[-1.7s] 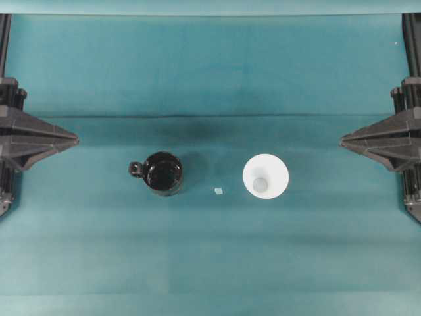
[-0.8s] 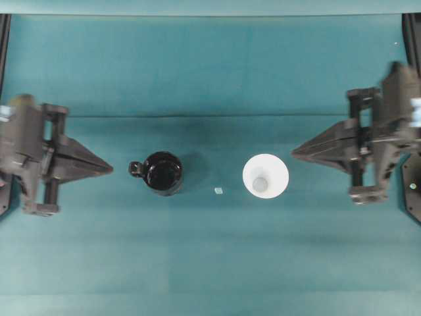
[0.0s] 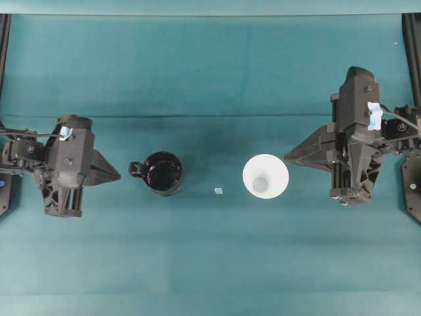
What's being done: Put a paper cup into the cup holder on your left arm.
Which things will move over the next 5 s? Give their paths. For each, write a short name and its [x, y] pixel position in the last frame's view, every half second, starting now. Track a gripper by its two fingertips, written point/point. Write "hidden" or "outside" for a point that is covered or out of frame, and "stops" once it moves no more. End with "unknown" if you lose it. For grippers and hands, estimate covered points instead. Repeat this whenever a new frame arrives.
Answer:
black cup holder with handle: [160, 173] [160, 173] [160, 173] [160, 173] [160, 173] [160, 173] [164, 171] [182, 166] [205, 167] [208, 169] [211, 172]
robot's left gripper: [126, 176]/[126, 177] [128, 155]/[125, 183] [139, 151]/[135, 191] [143, 147]/[140, 186] [147, 150]/[144, 187] [145, 163]/[144, 175] [147, 162]/[146, 174] [166, 156]/[165, 169] [190, 159]/[190, 172] [192, 167]/[193, 180] [193, 166]/[194, 179]

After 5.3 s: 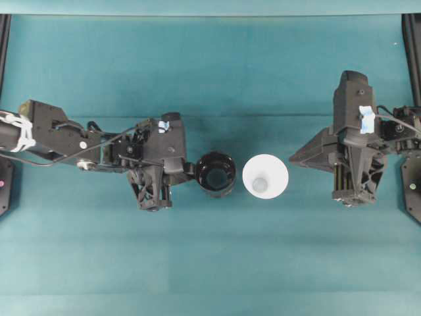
robot's left gripper: [195, 168]/[196, 180] [194, 170]/[194, 182] [194, 169]/[194, 181] [193, 162]/[194, 187] [193, 156]/[194, 192] [194, 155]/[195, 190] [178, 148]/[179, 185] [160, 146]/[160, 184] [154, 147]/[154, 184] stops
robot's right gripper: [296, 158]/[296, 158] [296, 158]/[296, 158] [296, 158]/[296, 158] [296, 158]/[296, 158] [298, 159]/[298, 159] [299, 157]/[299, 157] [293, 164]/[294, 157] [277, 174]/[285, 132] [266, 171]/[275, 132] [269, 174]/[279, 135] [270, 170]/[274, 152]

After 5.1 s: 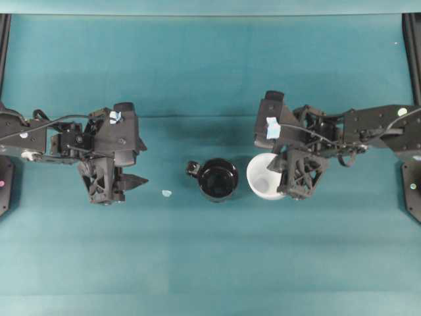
white paper cup: [269, 176] [268, 177] [257, 174] [240, 170] [224, 166] [220, 172] [225, 174] [224, 175] [222, 175] [219, 175] [218, 177]
robot's right gripper: [269, 167]/[271, 158] [267, 164]/[267, 164] [265, 151]/[265, 151] [242, 144]/[242, 144] [231, 149]/[231, 149] [227, 155]/[227, 155] [231, 158]/[231, 158] [231, 159]/[231, 159] [228, 159]/[228, 159] [227, 160]/[228, 157] [220, 170]/[236, 140]

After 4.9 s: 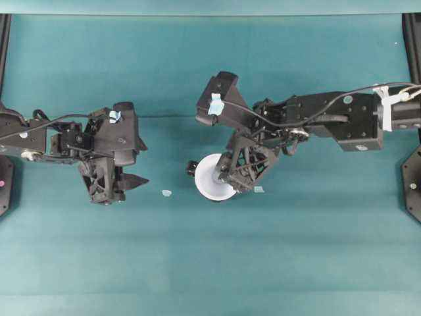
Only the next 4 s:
robot's right gripper: [222, 168]/[235, 145] [220, 167]/[237, 135] [220, 166]/[237, 133] [227, 172]/[242, 138] [238, 172]/[253, 138] [255, 175]/[269, 140] stops

